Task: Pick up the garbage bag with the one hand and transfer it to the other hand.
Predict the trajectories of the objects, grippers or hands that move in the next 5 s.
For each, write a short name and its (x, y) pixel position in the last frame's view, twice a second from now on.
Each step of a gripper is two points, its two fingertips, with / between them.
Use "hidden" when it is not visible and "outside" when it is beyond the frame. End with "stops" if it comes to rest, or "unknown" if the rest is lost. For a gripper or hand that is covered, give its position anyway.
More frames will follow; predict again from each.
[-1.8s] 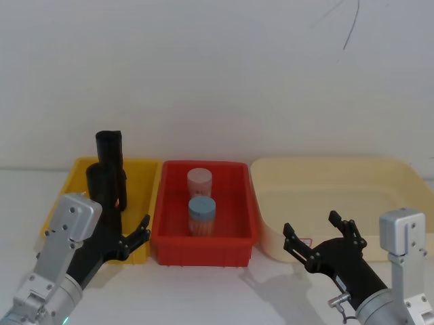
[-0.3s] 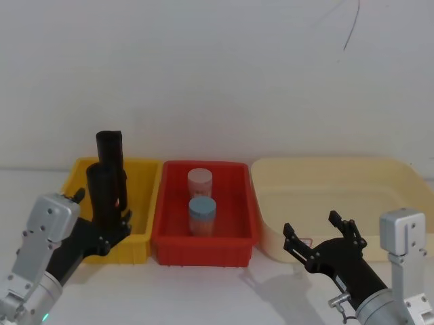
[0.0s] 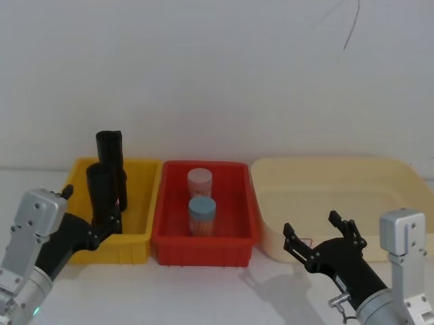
black garbage bag roll: (104, 200) (104, 200) (104, 200) (105, 199) (105, 199) (105, 198) (137, 180) (169, 163) (204, 153) (232, 170) (245, 176)
robot's left gripper: (73, 187)/(117, 207) (71, 182)/(114, 201) (76, 178)/(117, 194) (85, 172)/(125, 188) (88, 170)/(119, 181) (98, 172)/(116, 179) (113, 150)/(128, 158) (145, 113)/(160, 123) (202, 121)/(215, 133) (232, 138)/(244, 151) (245, 142)/(257, 155)

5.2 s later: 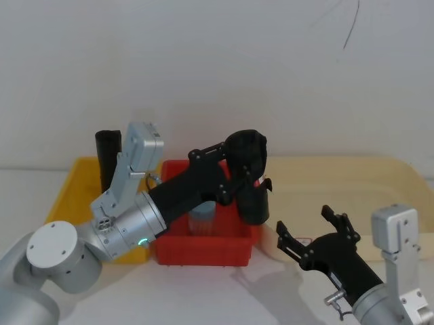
black garbage bag roll: (249, 177) (252, 178) (253, 178) (253, 178) (254, 176) (255, 174) (267, 167) (301, 164) (341, 164) (347, 190) (338, 202)
robot's left gripper: (248, 143)/(260, 156) (251, 144)/(263, 157) (252, 144)/(263, 157) (252, 144)/(264, 157) (252, 144)/(264, 157) (252, 144)/(264, 157) (248, 138)/(270, 162) (243, 134)/(274, 169) (243, 134)/(274, 168) (242, 134)/(273, 168) (227, 133)/(259, 166)
robot's right gripper: (278, 226)/(321, 210) (253, 219)/(295, 196) (238, 218)/(278, 193) (227, 213)/(266, 186) (225, 199)/(260, 178) (233, 187)/(256, 175) (245, 179)/(268, 169) (277, 174)/(299, 167) (322, 176)/(343, 170) (356, 178)/(390, 168) (357, 168)/(395, 153)

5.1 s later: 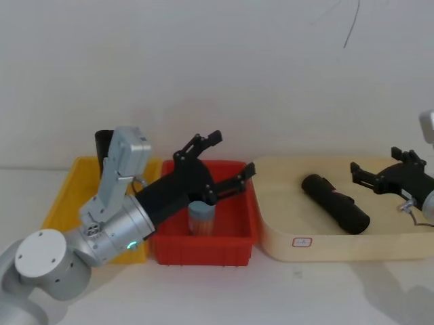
robot's left gripper: (221, 133)/(254, 165) (205, 143)/(238, 175) (202, 159)/(234, 191) (208, 169)/(239, 202) (211, 173)/(241, 207) stops
robot's right gripper: (351, 167)/(390, 151) (304, 182)/(338, 162) (254, 196)/(285, 173) (230, 197)/(259, 172) (207, 204)/(234, 177) (190, 211)/(214, 184) (188, 207)/(213, 182) (188, 204)/(213, 181) (190, 208)/(214, 186) (192, 212)/(216, 190) (193, 215)/(216, 195)

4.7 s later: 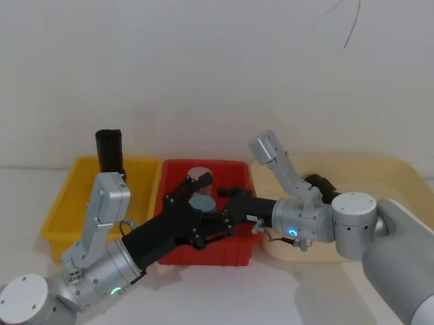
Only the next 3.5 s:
toothpick jar with blue lid: (202, 217) (203, 215) (207, 203) (217, 188) (253, 171) (288, 197) (295, 202) (289, 196)
robot's right gripper: (192, 213)/(216, 192) (195, 215)/(214, 197) (196, 209)/(212, 196) (205, 185)/(222, 172) (247, 159)/(265, 147) (288, 171)/(308, 160) (294, 193)/(325, 176) (289, 182)/(320, 164)

